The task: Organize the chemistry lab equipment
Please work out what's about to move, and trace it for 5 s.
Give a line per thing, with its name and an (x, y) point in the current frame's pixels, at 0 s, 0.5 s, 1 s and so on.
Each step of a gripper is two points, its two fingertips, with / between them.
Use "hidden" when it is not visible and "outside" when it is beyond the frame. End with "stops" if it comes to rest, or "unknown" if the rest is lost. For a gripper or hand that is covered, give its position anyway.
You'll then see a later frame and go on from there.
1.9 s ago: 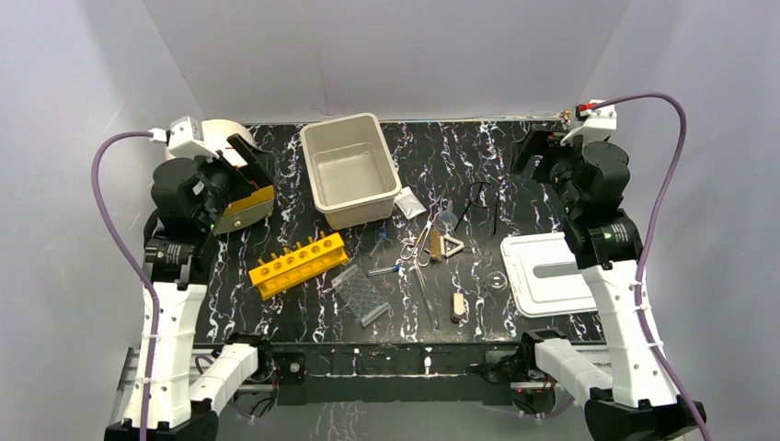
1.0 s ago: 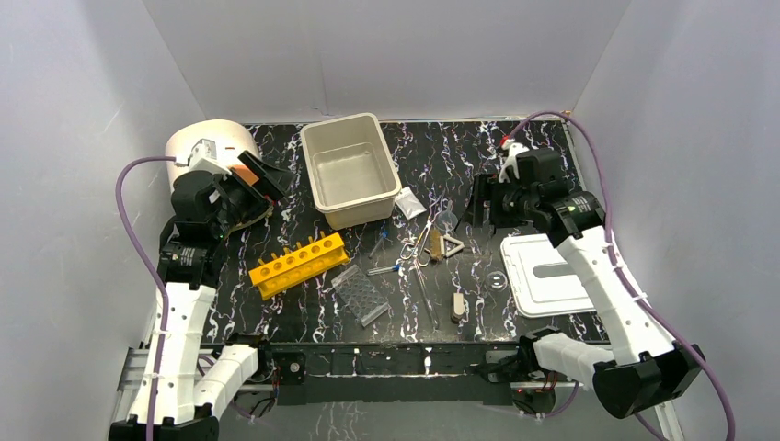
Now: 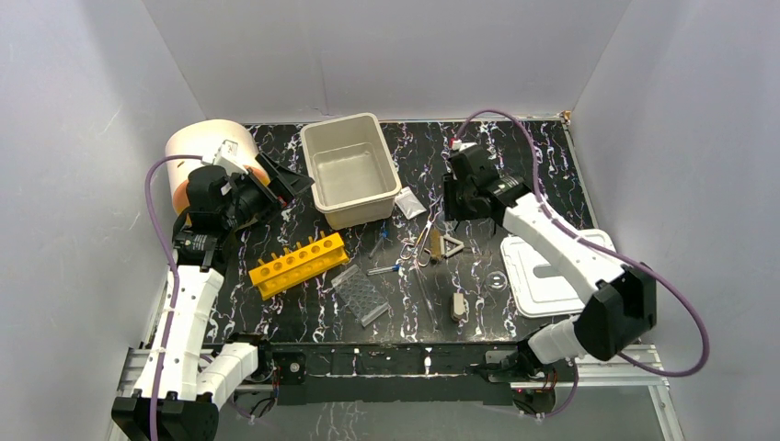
black wire tripod stand: (480, 205) (480, 205) (480, 205) (486, 175) (441, 120) (364, 133) (357, 157) (355, 163) stops
robot's left gripper: (290, 199)/(311, 178) (290, 199)/(312, 179) (291, 201)/(313, 180) (290, 202)/(313, 181) (273, 209)/(299, 186) (267, 227)/(294, 201) (268, 235)/(295, 208) (264, 232)/(294, 207) (266, 232)/(296, 207) (267, 226)/(298, 204) (266, 211)/(297, 192)
robot's right gripper: (447, 214)/(461, 213) (489, 186)/(513, 190) (495, 204)/(500, 205) (507, 173)/(507, 173) (444, 97)/(444, 97) (373, 135)/(373, 135) (369, 153)/(369, 153) (369, 153)/(378, 151) (361, 152)/(377, 149) (373, 114)/(398, 112) (457, 190)/(496, 188)

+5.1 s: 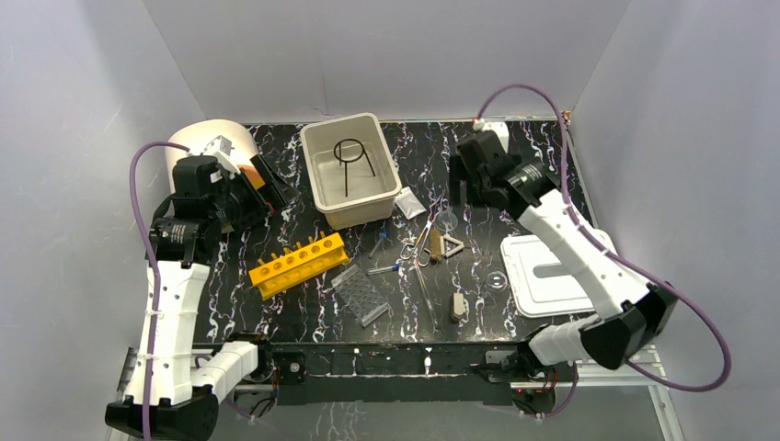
clear glass beaker: (496, 281) (496, 281) (496, 281) (492, 234) (454, 174) (437, 142) (431, 140) (431, 140) (429, 145) (427, 148) (418, 152)
robot's left gripper: (266, 210)/(297, 191) (272, 205)/(302, 186) (278, 206)/(309, 187) (280, 204)/(310, 186) (307, 184)/(330, 166) (390, 168)/(412, 158) (412, 146)/(427, 132) (419, 148)/(431, 132) (419, 149)/(429, 139) (420, 149)/(431, 143) (419, 153)/(429, 146)
robot's right gripper: (460, 196)/(499, 195) (486, 269)/(522, 277) (484, 282)/(512, 291) (484, 270)/(505, 275) (464, 190)/(479, 199) (442, 142)/(445, 153) (437, 133)/(435, 144) (437, 131)/(434, 144) (434, 135)/(432, 148) (432, 139)/(430, 153) (431, 139)/(429, 159)

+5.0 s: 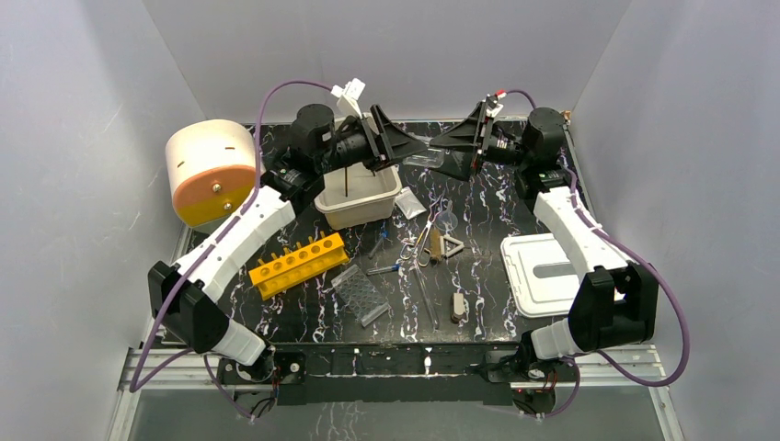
clear glass beaker: (424, 154) (368, 146) (346, 151) hidden hidden hidden hidden (380, 184) stops
long glass test tube: (425, 297) (425, 297) (425, 297) (425, 297) (425, 297) (425, 297) (425, 297) (425, 297) (425, 297) (426, 287) (422, 245)
robot's left gripper: (413, 152)/(425, 145) (341, 151)/(357, 140) (339, 176)/(360, 173) (354, 187)/(374, 189) (356, 189)/(376, 192) (357, 180)/(383, 183) (348, 160)/(385, 159) (329, 168)/(368, 163) (329, 184)/(366, 174) (330, 189)/(366, 177) (332, 193)/(368, 179)
robot's right gripper: (431, 141)/(429, 163) (436, 151)/(440, 172) (437, 154)/(449, 172) (437, 158)/(450, 176) (438, 159)/(450, 177) (438, 163)/(452, 181) (440, 174)/(458, 188) (421, 248)/(448, 245) (422, 294)/(438, 289) (424, 302)/(435, 298) (425, 299)/(430, 297)

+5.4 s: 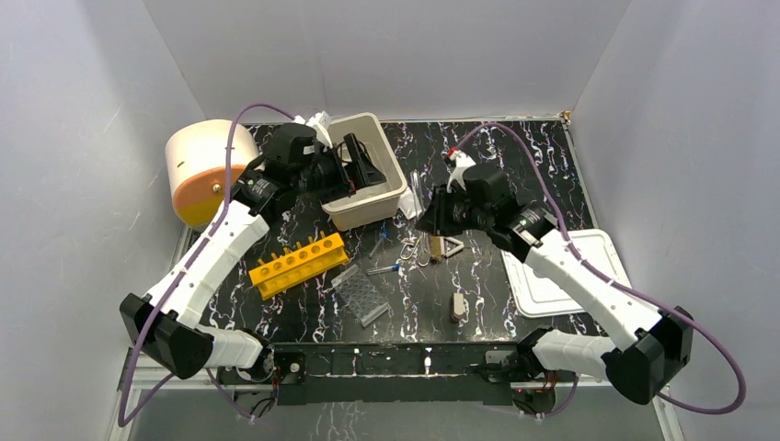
long glass test tube: (419, 212) (389, 189) (384, 192) (369, 195) (332, 169) (330, 178) (332, 180) (333, 196) stops
robot's left gripper: (356, 191)/(385, 178) (385, 189)/(397, 181) (386, 187)/(392, 183) (372, 185)/(377, 183) (331, 163)/(337, 160) (328, 179)/(334, 178) (330, 173)/(336, 171) (342, 177)/(347, 178) (345, 187)/(349, 190) (346, 189)/(351, 192) (345, 194)/(350, 197)
robot's right gripper: (417, 224)/(422, 224) (382, 197)/(386, 197) (377, 198)/(380, 198) (378, 192)/(390, 194) (397, 186)/(412, 187) (399, 185)/(414, 187) (399, 187)/(415, 188) (385, 179)/(402, 176) (349, 158)/(368, 153) (333, 175)/(347, 171) (334, 177)/(338, 175)

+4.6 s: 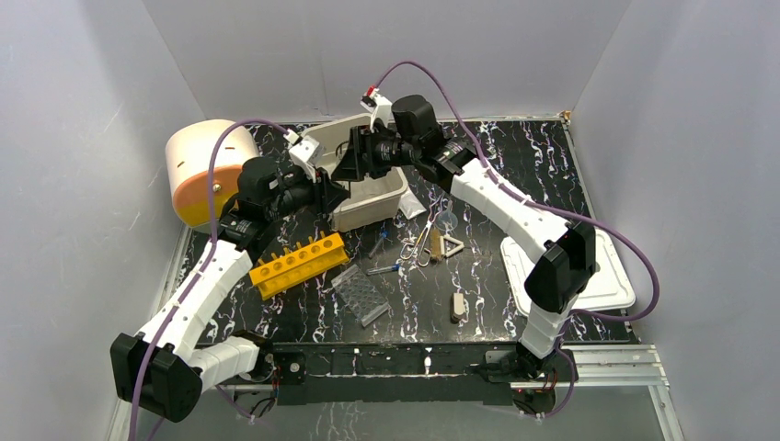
long glass test tube: (336, 201) (339, 199) (346, 179) (339, 207) (330, 225) (326, 232) (326, 235) (325, 238) hidden hidden hidden
robot's left gripper: (346, 189)/(351, 192) (345, 194)/(350, 197) (330, 197)/(353, 206) (276, 212)/(306, 201) (284, 216)/(307, 202) (278, 197)/(298, 184) (248, 179)/(270, 163) (242, 175)/(265, 159) (238, 174)/(262, 158) (237, 176)/(265, 158) (244, 172)/(282, 151)
robot's right gripper: (333, 175)/(346, 172) (334, 177)/(339, 175) (342, 160)/(348, 157) (334, 192)/(339, 188) (317, 211)/(322, 206) (318, 209)/(323, 205) (317, 216)/(322, 212) (318, 230)/(322, 225) (319, 237)/(323, 231) (317, 245)/(331, 230) (306, 237)/(329, 215)

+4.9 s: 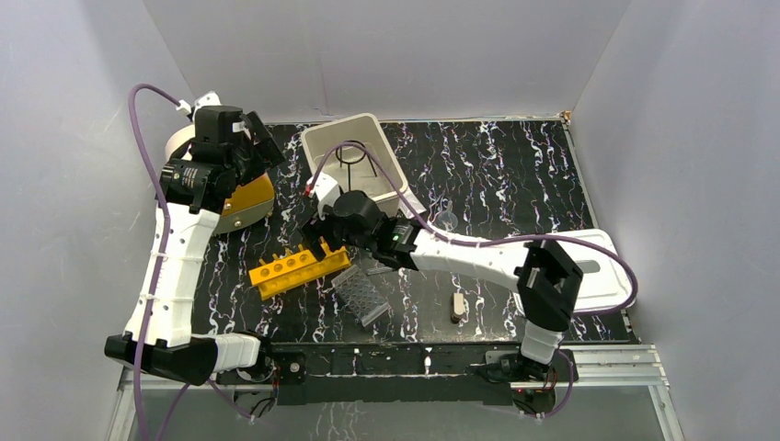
clear plastic funnel: (446, 219) hidden hidden hidden (446, 219) (449, 211) (441, 182) (381, 183) hidden hidden (344, 197)
robot's left gripper: (240, 173)/(275, 153) (267, 162)/(306, 151) (297, 158)/(330, 153) (301, 157)/(333, 150) (303, 157)/(335, 149) (301, 157)/(334, 149) (292, 160)/(326, 149) (271, 162)/(308, 146) (254, 162)/(293, 144) (251, 156)/(291, 140) (250, 156)/(291, 142)
robot's right gripper: (303, 241)/(324, 218) (343, 203)/(371, 188) (419, 233)/(444, 234) (437, 236)/(458, 237) (444, 203)/(456, 202) (453, 194)/(454, 194) (452, 137)/(453, 137) (368, 155)/(369, 155) (345, 186)/(345, 186) (341, 195)/(344, 193) (329, 186)/(343, 179)

